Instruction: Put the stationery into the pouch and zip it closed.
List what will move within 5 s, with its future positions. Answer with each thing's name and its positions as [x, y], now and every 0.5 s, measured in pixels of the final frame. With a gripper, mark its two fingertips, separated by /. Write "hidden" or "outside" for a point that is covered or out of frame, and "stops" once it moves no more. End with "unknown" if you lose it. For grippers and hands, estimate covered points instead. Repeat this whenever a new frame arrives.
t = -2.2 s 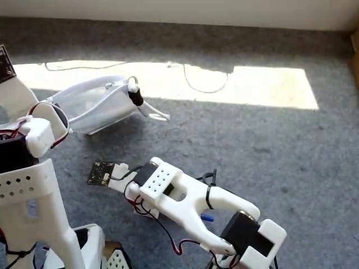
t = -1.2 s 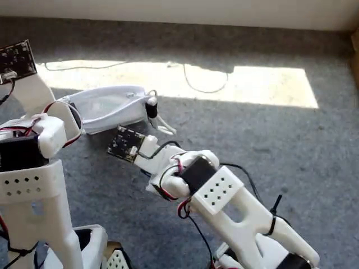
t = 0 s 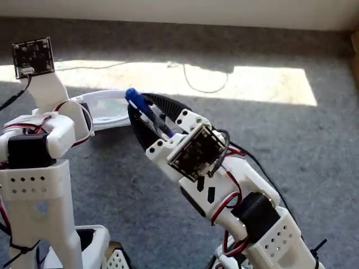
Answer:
blue marker pen: [150, 114] [133, 95] [121, 100] [116, 98] [118, 91] [119, 81] [119, 84] [120, 86] [121, 88] [121, 94] [118, 107]
right gripper: [129, 104]/[140, 94] [113, 89]/[128, 76] [101, 97]/[116, 83] [95, 92]/[110, 79] [97, 81]/[113, 69] [98, 68]/[114, 57] [99, 72]/[114, 61] [101, 76]/[115, 65] [102, 80]/[116, 69] [107, 84]/[121, 73] [117, 90]/[130, 76]

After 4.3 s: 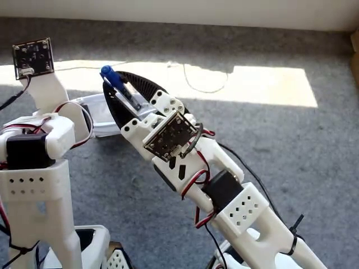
blue marker pen: [122, 89] [119, 101] [117, 114] [116, 119] stops
right gripper: [103, 82]/[117, 71] [113, 88]/[126, 75] [123, 94]/[136, 79] [135, 102]/[150, 85] [147, 110]/[165, 94] [159, 119]/[181, 103] [158, 120]/[182, 105] [159, 121]/[185, 107] [156, 114]/[174, 104] [156, 116]/[170, 108] [157, 117]/[167, 111]

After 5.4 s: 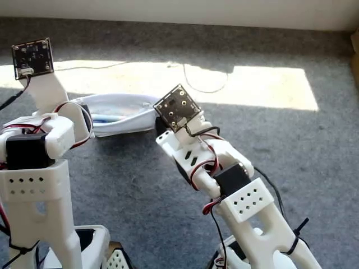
blue marker pen: [116, 120] [117, 123] [119, 124] [130, 122] [145, 125] hidden [189, 128] [197, 138] [199, 131] [200, 126] [201, 124]
translucent white zip pouch: [116, 115] [117, 116] [120, 118] [129, 120] [150, 122] [168, 120] [201, 129] [203, 141] [204, 138] [207, 134] [208, 132]
left gripper: [80, 111]/[82, 115] [82, 110]/[85, 114] [89, 107]/[91, 111] [114, 102]/[116, 104] [147, 105]/[150, 107] [176, 113]/[179, 115] [197, 127]/[205, 129] [185, 124]/[204, 129] [135, 113]/[172, 131] [145, 132]/[170, 160] [157, 139]/[176, 169]
right gripper: [157, 117]/[164, 112] [159, 124]/[166, 119] [160, 136]/[167, 130] [163, 163]/[170, 157] [169, 176]/[177, 169] [171, 179]/[182, 170] [173, 180]/[185, 170] [173, 182]/[185, 171] [181, 175]/[194, 166] [189, 168]/[202, 160] [193, 165]/[205, 157]

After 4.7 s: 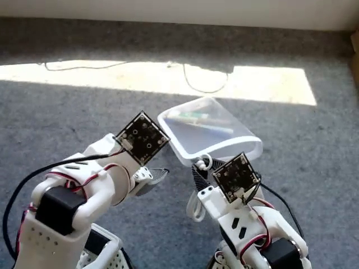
translucent white zip pouch: [208, 132] [208, 131] [208, 131] [207, 127] [206, 123] stops
left gripper: [149, 140]/[169, 171] [162, 138]/[181, 168] [176, 137]/[192, 164] [183, 138]/[194, 160] [188, 141]/[194, 155] [185, 139]/[192, 155] [181, 138]/[190, 156] [180, 138]/[189, 153] [183, 139]/[191, 155] [184, 140]/[190, 154] [185, 141]/[188, 152]
right gripper: [193, 165]/[205, 157] [193, 165]/[205, 157] [193, 164]/[205, 157] [193, 163]/[205, 156] [194, 163]/[206, 155] [195, 160]/[207, 154] [196, 157]/[209, 152] stops

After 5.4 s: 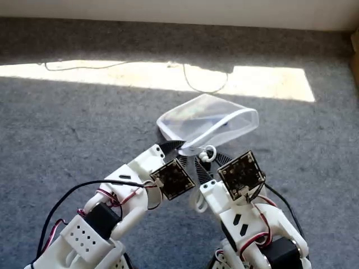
blue marker pen: [198, 121] [197, 123] [195, 124] [194, 126] [193, 126] [193, 126] [192, 126] [192, 126] [191, 126] [190, 127] [183, 133]
translucent white zip pouch: [207, 123] [206, 124] [205, 124] [205, 124] [206, 125] [206, 125] [206, 126] [205, 126] [202, 126] [200, 126] [192, 134]
left gripper: [186, 141]/[186, 150] [187, 142]/[188, 149] [188, 142]/[189, 149] [189, 142]/[190, 149] [186, 141]/[190, 151] [183, 140]/[190, 152] [181, 139]/[191, 154] [185, 137]/[196, 155] [187, 135]/[199, 153] [190, 140]/[195, 148] [186, 149]/[189, 154]
right gripper: [196, 156]/[210, 151] [206, 143]/[221, 139] [223, 133]/[237, 131] [234, 130]/[248, 127] [236, 129]/[250, 126] [238, 128]/[252, 125] [239, 128]/[252, 125] [235, 129]/[249, 126] [229, 132]/[242, 128] [225, 132]/[238, 128] [231, 134]/[244, 128]

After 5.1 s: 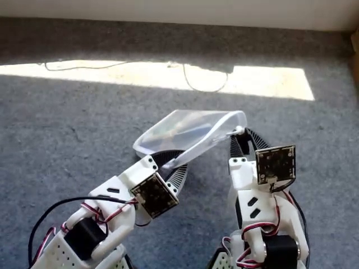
blue marker pen: [181, 135] [180, 136] [180, 135] [178, 137] hidden hidden [140, 131] hidden hidden hidden hidden
translucent white zip pouch: [190, 136] [189, 137] [189, 136] [186, 136] [178, 137] [171, 137] [146, 128] [108, 113] [97, 104] [109, 102] [125, 104]
left gripper: [185, 151]/[187, 156] [184, 150]/[186, 156] [180, 148]/[183, 154] [174, 147]/[178, 153] [163, 145]/[169, 152] [150, 141]/[158, 148] [117, 135]/[129, 135] [86, 130]/[99, 125] [82, 123]/[94, 119] [96, 116]/[107, 113] [110, 114]/[121, 112]
right gripper: [232, 134]/[246, 128] [240, 130]/[255, 124] [245, 127]/[260, 121] [246, 126]/[261, 119] [241, 125]/[257, 119] [236, 123]/[253, 118] [259, 121]/[269, 119] [277, 121]/[282, 121] stops

